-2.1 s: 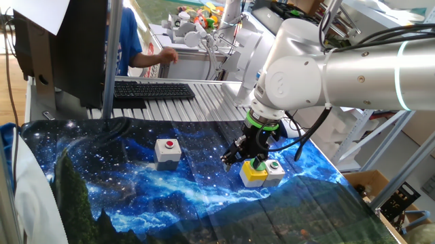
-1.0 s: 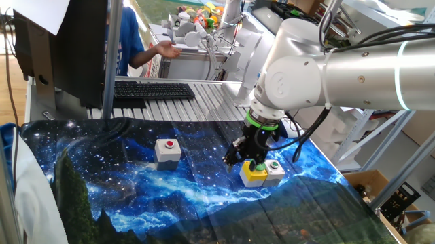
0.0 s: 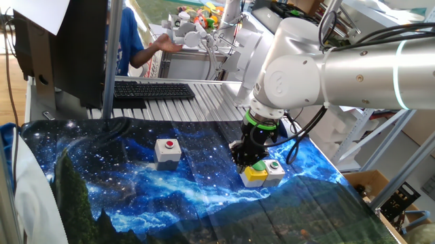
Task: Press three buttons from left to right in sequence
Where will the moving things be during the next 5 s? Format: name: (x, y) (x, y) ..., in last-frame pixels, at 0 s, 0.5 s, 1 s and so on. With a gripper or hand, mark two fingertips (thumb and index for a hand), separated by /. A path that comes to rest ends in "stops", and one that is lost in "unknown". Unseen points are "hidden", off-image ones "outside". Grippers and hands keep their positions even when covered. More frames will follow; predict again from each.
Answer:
black robot gripper: (238, 171)/(240, 173) (238, 171)/(240, 173) (238, 172)/(240, 173) (239, 172)/(241, 174) (239, 172)/(241, 173) (239, 171)/(241, 173) (237, 171)/(243, 173) (235, 171)/(245, 172) (234, 171)/(247, 172) (233, 170)/(249, 172) (232, 170)/(251, 172)
operator's hand: (168, 37)/(182, 47) (167, 30)/(172, 35) (168, 30)/(173, 33) stops

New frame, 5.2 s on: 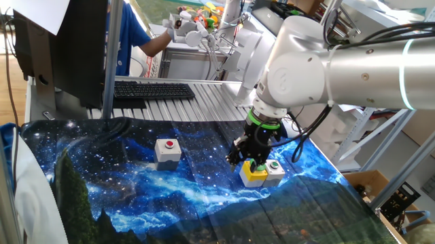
black robot gripper: (232, 170)/(251, 171) (232, 170)/(252, 172) (233, 170)/(253, 171) (240, 162)/(259, 162) (252, 151)/(269, 150) (268, 147)/(285, 144) (275, 146)/(292, 143) (272, 150)/(289, 146) (269, 153)/(286, 150) stops
operator's hand: (169, 29)/(174, 32) (169, 29)/(174, 32) (170, 29)/(174, 31) (173, 27)/(179, 29) (179, 25)/(186, 27) (185, 26)/(191, 28) (185, 26)/(191, 28) (184, 29)/(190, 31) stops

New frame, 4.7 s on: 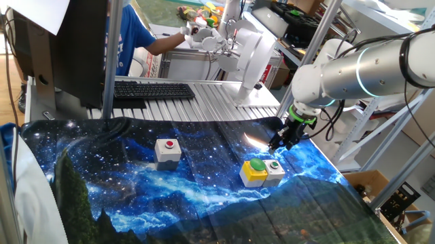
black robot gripper: (269, 152)/(287, 150) (269, 152)/(287, 150) (270, 153)/(287, 150) (269, 153)/(286, 151) (270, 152)/(285, 152) (270, 152)/(287, 152) (273, 154)/(289, 154) (275, 157)/(292, 157) (276, 158)/(292, 159) (276, 163)/(293, 163) (276, 163)/(293, 163)
operator's hand: (184, 32)/(190, 33) (184, 31)/(190, 33) (184, 31)/(190, 33) (183, 31)/(189, 32) (178, 27)/(184, 29) (172, 22)/(178, 23) (174, 23)/(180, 25) (175, 24)/(181, 26) (175, 25)/(181, 27) stops

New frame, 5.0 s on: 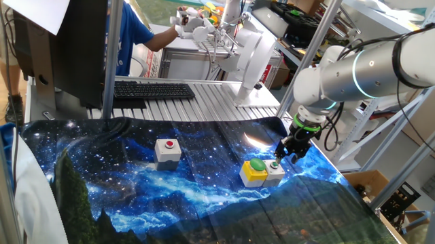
black robot gripper: (276, 163)/(293, 163) (275, 164)/(292, 163) (275, 164)/(291, 163) (278, 158)/(294, 158) (278, 155)/(294, 156) (276, 155)/(292, 156) (273, 155)/(289, 156) (271, 155)/(282, 157) (269, 157)/(272, 158) stops
operator's hand: (176, 26)/(182, 29) (176, 27)/(182, 29) (176, 26)/(182, 29) (177, 22)/(182, 23) (176, 20)/(181, 21) (173, 20)/(178, 22) (171, 20)/(176, 22) (168, 20)/(173, 22) (163, 23)/(169, 24) (161, 25)/(166, 27) (159, 26)/(164, 28)

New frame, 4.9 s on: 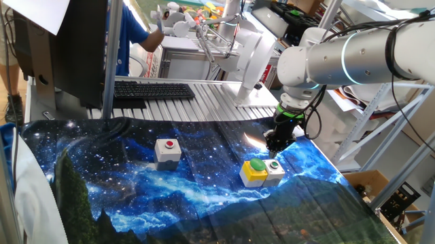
black robot gripper: (270, 157)/(272, 158) (270, 157)/(272, 158) (268, 157)/(270, 158) (266, 158)/(268, 158) (263, 158)/(265, 159) (261, 160)/(263, 161) (260, 162)/(262, 162) (260, 160)/(262, 161) (261, 158)/(263, 159) (261, 157)/(263, 157) (262, 155)/(264, 156)

